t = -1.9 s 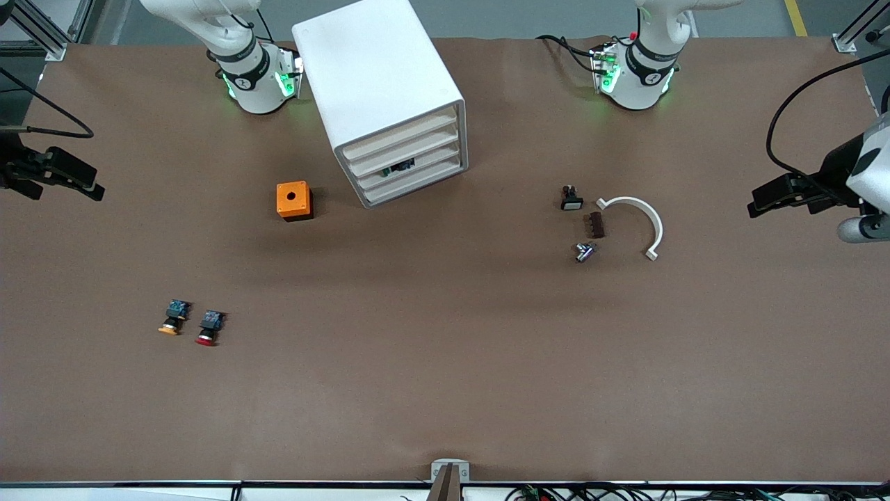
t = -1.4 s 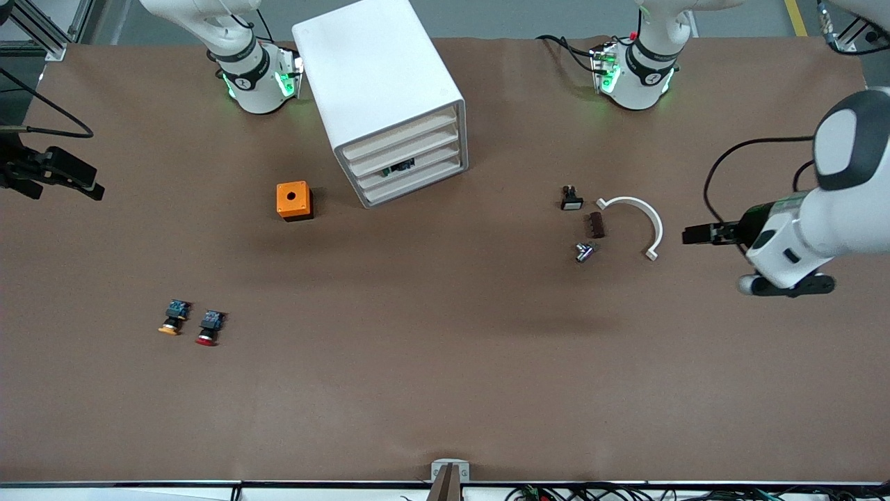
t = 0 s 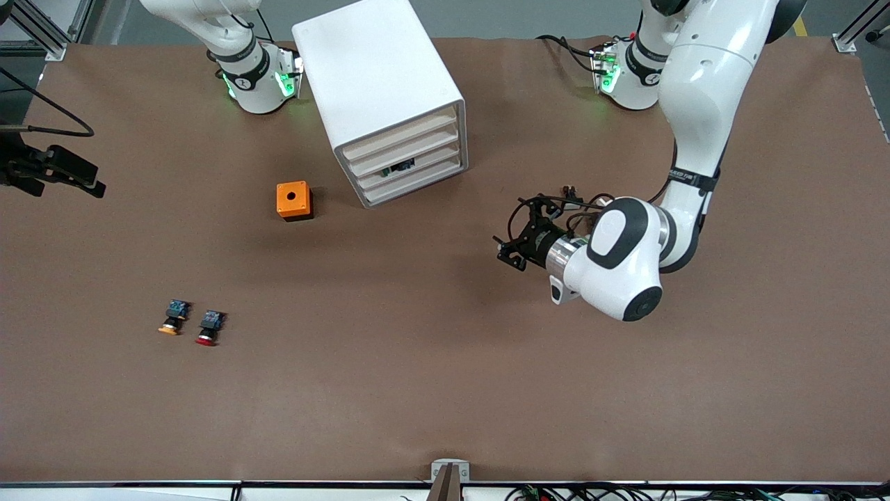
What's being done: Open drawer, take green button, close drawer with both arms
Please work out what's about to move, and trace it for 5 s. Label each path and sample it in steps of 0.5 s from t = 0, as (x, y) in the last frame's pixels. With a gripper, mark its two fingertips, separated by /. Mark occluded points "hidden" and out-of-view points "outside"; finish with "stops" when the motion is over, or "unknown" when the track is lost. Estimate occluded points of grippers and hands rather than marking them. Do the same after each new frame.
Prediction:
white drawer: (388, 131) (388, 131) (388, 131) (388, 131) (388, 131) (388, 131) (388, 131) (402, 157) (408, 170) (412, 178) (413, 180)
green button: (398, 167) (398, 167) (398, 167) (398, 167) (398, 167) (398, 167) (398, 167) (413, 193) (419, 206) (423, 214) (424, 216)
robot's left gripper: (495, 237)/(517, 201) (473, 229)/(477, 198) (457, 198)/(458, 173) (452, 175)/(453, 159) (448, 161)/(448, 146) (444, 150)/(445, 143) (444, 148)/(444, 145) (458, 175)/(458, 172) (471, 197)/(471, 194) (470, 207)/(471, 193) (477, 237)/(488, 206)
robot's right gripper: (45, 191)/(101, 192) (45, 190)/(101, 193) (67, 179)/(116, 193) (115, 164)/(150, 194) (176, 150)/(203, 188) (217, 143)/(241, 183) (260, 140)/(284, 180) (303, 142)/(326, 182) (347, 155)/(368, 194) (380, 178)/(400, 216) (393, 198)/(413, 231)

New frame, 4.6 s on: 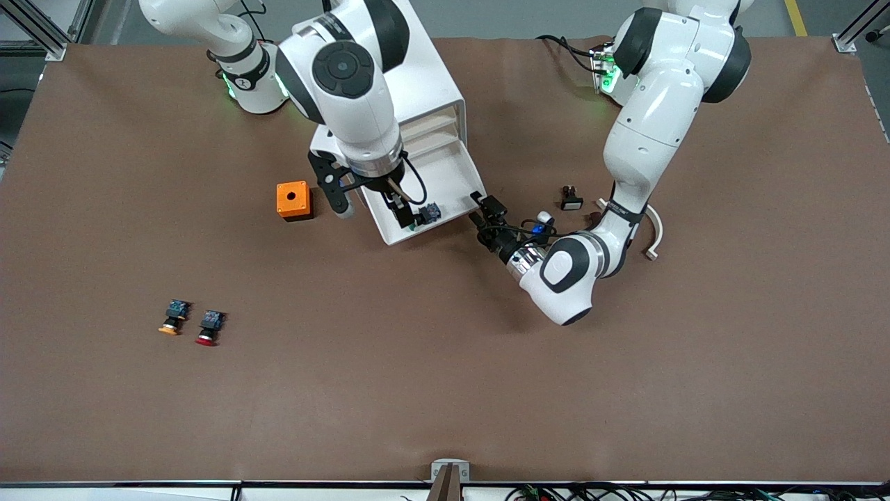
white drawer: (413, 180) (413, 180) (413, 180) (413, 180) (413, 180) (413, 180) (413, 180) (413, 180) (413, 180) (413, 180) (405, 163)
green button: (424, 216) (424, 216) (424, 216) (423, 217) (419, 220) (393, 235) (367, 249) (330, 268) (281, 301) (257, 325) (243, 332)
robot's left gripper: (470, 211)/(472, 194) (482, 241)/(495, 209) (498, 254)/(522, 222) (507, 295)/(532, 265) (502, 314)/(531, 288) (488, 321)/(520, 298) (484, 320)/(516, 297) (468, 303)/(501, 283) (439, 269)/(474, 255) (422, 245)/(456, 232) (410, 222)/(442, 208)
robot's right gripper: (383, 183)/(403, 220) (394, 198)/(413, 231) (406, 200)/(426, 230) (416, 201)/(435, 229) (418, 208)/(430, 225) (421, 213)/(430, 225) (384, 230)/(396, 242) (325, 262)/(342, 270) (261, 297)/(280, 301) (252, 323)/(271, 325) (223, 332)/(241, 335)

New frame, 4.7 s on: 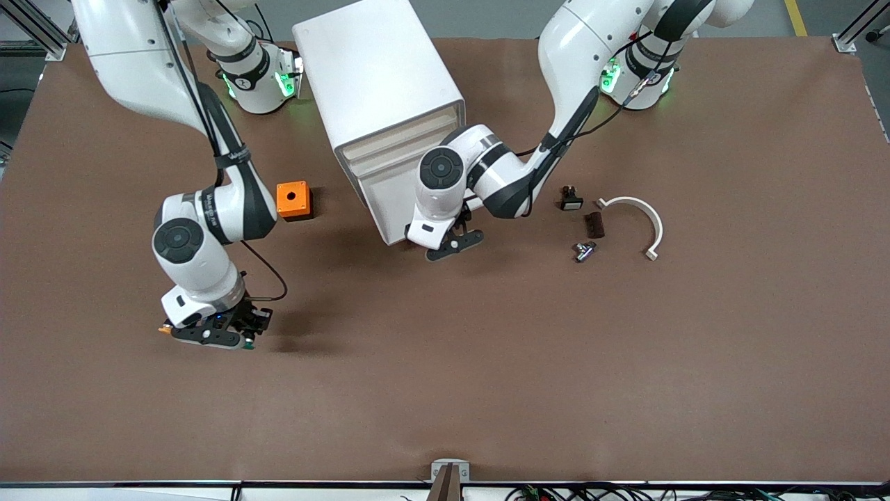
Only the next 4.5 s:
white drawer: (413, 180) (401, 155) (388, 131) stops
robot's left gripper: (419, 239)/(453, 225) (405, 215)/(438, 201) (398, 196)/(429, 181) (394, 189)/(423, 171) (396, 198)/(425, 179) (453, 255)/(486, 233) (586, 269)/(629, 252) (684, 250)/(734, 240) (739, 238)/(793, 232) (762, 225)/(818, 220)
robot's right gripper: (239, 329)/(257, 331) (227, 331)/(244, 333) (234, 328)/(252, 331) (218, 329)/(256, 334) (200, 321)/(240, 327) (181, 307)/(222, 312) (137, 285)/(180, 289) (105, 245)/(152, 250) (75, 217)/(126, 222) (52, 195)/(106, 199)

